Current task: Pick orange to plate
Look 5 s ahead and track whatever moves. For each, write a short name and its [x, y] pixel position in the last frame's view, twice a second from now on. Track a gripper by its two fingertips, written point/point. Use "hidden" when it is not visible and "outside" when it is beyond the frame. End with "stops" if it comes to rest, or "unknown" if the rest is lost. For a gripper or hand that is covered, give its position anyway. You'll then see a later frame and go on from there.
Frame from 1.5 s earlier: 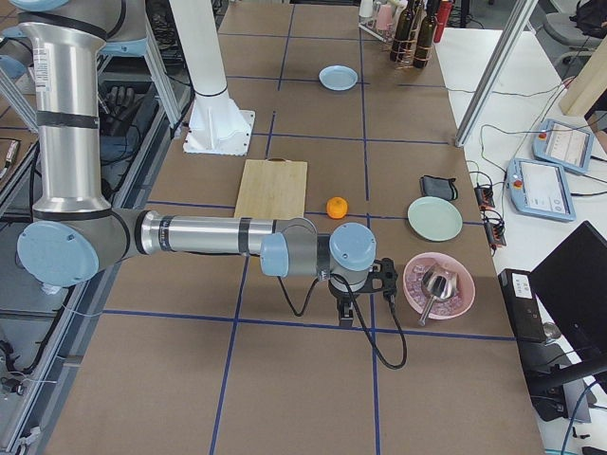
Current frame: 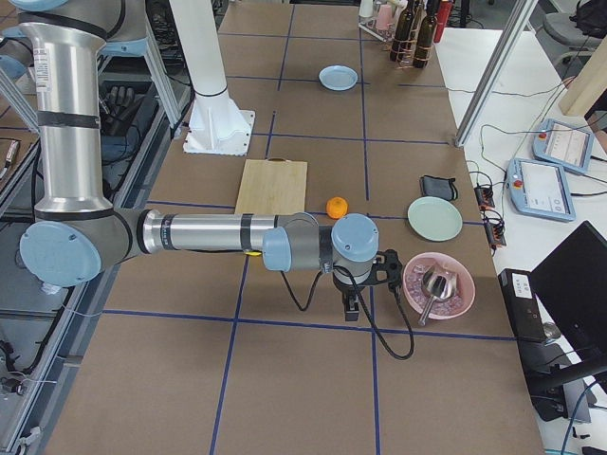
robot's left gripper: outside outside [357, 1]/[356, 8] [348, 29]/[348, 35] [340, 52]/[341, 59] [338, 61]/[340, 68] [337, 64]/[338, 70] [336, 66]/[337, 71] [336, 69]/[336, 69] [336, 66]/[336, 66] [348, 61]/[348, 62]
robot's right gripper: [348, 275]/[352, 309] [357, 267]/[362, 301] [356, 269]/[361, 302] [359, 267]/[364, 300] [361, 264]/[367, 297] [362, 263]/[367, 296] [362, 262]/[367, 295] [363, 261]/[367, 294] [363, 260]/[367, 293] [365, 249]/[368, 281] [369, 225]/[370, 254]

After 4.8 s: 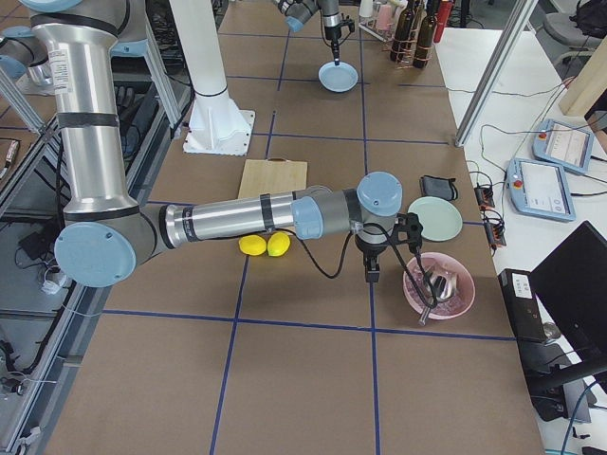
light blue plate: [338, 76] [337, 95] [337, 113] [337, 131] [336, 133] stops
orange: hidden hidden hidden [337, 208] [337, 208] [337, 208] [337, 207] [340, 201] [342, 196] [345, 185] [348, 155]
robot's left gripper: [342, 60]/[342, 60] [350, 77]/[350, 77] [336, 110]/[336, 110] [329, 119]/[330, 121] [338, 103]/[344, 107] [346, 83]/[352, 89] [347, 79]/[353, 84] [346, 78]/[352, 83] [349, 75]/[354, 81] [356, 64]/[360, 71] [365, 39]/[364, 49]
robot's right gripper: [369, 233]/[371, 263] [368, 207]/[369, 235] [366, 188]/[366, 212] [361, 182]/[360, 205] [352, 184]/[352, 206] [339, 189]/[340, 208] [334, 194]/[336, 213] [334, 199]/[336, 217] [336, 199]/[337, 214] [344, 176]/[346, 191] [349, 146]/[350, 161]

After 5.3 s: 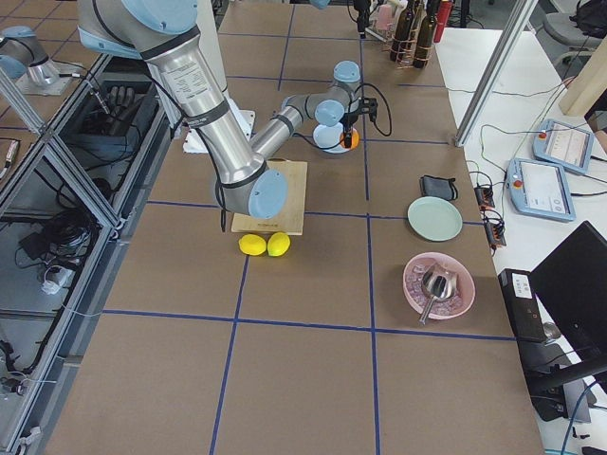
orange: [349, 138] [345, 136] [341, 134] stops
robot's left gripper: [367, 29]/[363, 40] [366, 12]/[361, 24] outside/[356, 10] outside/[344, 5] outside outside outside stops
robot's right gripper: [348, 135]/[348, 149] [341, 127]/[341, 140] [337, 126]/[337, 138] [338, 119]/[338, 134] [348, 116]/[350, 131] [360, 142]/[364, 160] [363, 185]/[371, 209] [356, 236]/[366, 264] [348, 278]/[356, 311] [338, 292]/[343, 328] [336, 301]/[338, 336]

